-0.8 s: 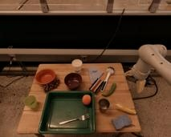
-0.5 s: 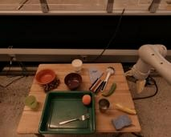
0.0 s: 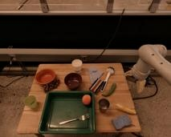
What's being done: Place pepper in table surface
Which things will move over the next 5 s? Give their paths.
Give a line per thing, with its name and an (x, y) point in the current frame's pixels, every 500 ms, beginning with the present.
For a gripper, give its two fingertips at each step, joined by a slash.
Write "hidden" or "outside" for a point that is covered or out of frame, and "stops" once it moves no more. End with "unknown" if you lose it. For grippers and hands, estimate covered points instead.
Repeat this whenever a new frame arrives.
green pepper: (111, 91) (111, 91) (111, 91) (111, 91) (111, 91) (111, 91) (111, 91) (111, 91) (112, 90) (115, 84) (117, 80)
robot's right gripper: (136, 91)/(122, 77) (136, 91)/(122, 77) (136, 91)/(122, 77) (135, 91)/(121, 77) (124, 95)/(110, 83) (120, 93)/(106, 82) (118, 93)/(104, 83) (116, 92)/(107, 86) (113, 88)/(112, 87) (115, 82)/(114, 81) (117, 76)/(116, 75)

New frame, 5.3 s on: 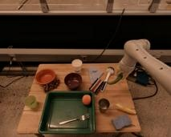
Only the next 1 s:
green pepper: (117, 80) (114, 86) (112, 91)
robot's right gripper: (117, 77)/(116, 76) (115, 82)/(114, 82) (116, 90)/(110, 86)

